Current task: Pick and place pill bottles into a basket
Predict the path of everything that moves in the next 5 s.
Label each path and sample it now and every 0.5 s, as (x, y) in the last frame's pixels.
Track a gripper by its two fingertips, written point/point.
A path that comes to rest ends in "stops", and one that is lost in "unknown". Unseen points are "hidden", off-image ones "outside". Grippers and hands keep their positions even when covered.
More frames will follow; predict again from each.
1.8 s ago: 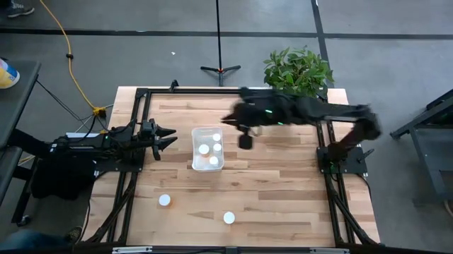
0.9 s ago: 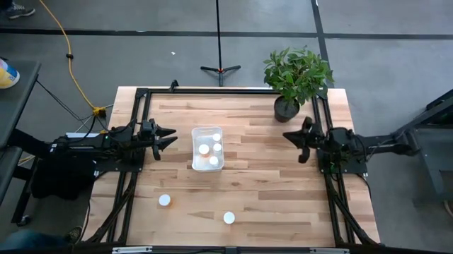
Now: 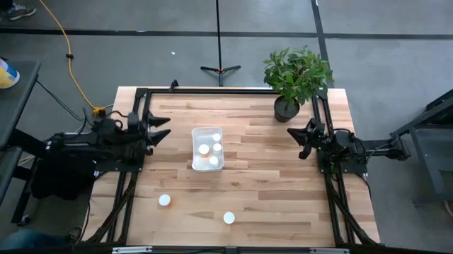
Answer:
robot's left gripper: (171, 118)/(171, 130) (178, 125)/(174, 142) (182, 155)/(177, 168) (174, 181)/(169, 195) (167, 186)/(164, 200) (171, 192)/(169, 205) (172, 193)/(168, 208) (173, 189)/(167, 208) (167, 191)/(161, 208) (170, 191)/(164, 207) (169, 193)/(164, 205)

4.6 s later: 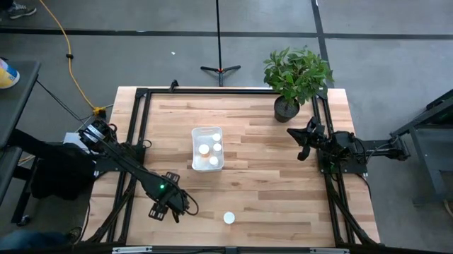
robot's left gripper: (170, 192)/(164, 207) (168, 194)/(164, 205) (174, 190)/(170, 202) (192, 171)/(191, 183) (202, 154)/(201, 165) (201, 156)/(200, 168) (203, 159)/(201, 171) (203, 156)/(202, 169) (231, 189)/(222, 202) (234, 203)/(223, 218) (237, 210)/(224, 225)

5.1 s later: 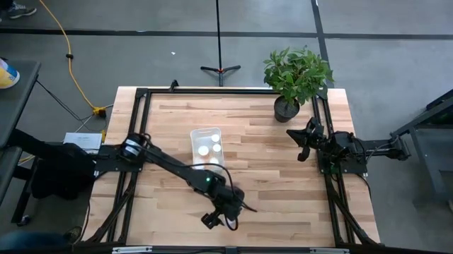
robot's left gripper: (236, 212)/(223, 226) (239, 214)/(226, 227) (236, 215)/(227, 224) (232, 205)/(225, 214) (231, 187)/(225, 197) (224, 161)/(220, 172) (218, 133)/(216, 143) (207, 132)/(207, 141) (208, 135)/(208, 144) (207, 136)/(208, 147) (209, 124)/(210, 136)

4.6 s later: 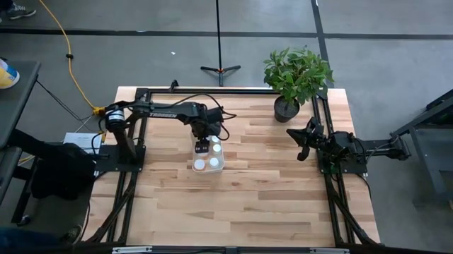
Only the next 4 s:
robot's left gripper: (206, 136)/(206, 147) (208, 125)/(209, 136) (202, 131)/(203, 142) (199, 133)/(200, 145) (200, 126)/(201, 140) (228, 134)/(228, 135) (200, 137)/(200, 138) (183, 140)/(183, 141) (179, 145)/(179, 146)

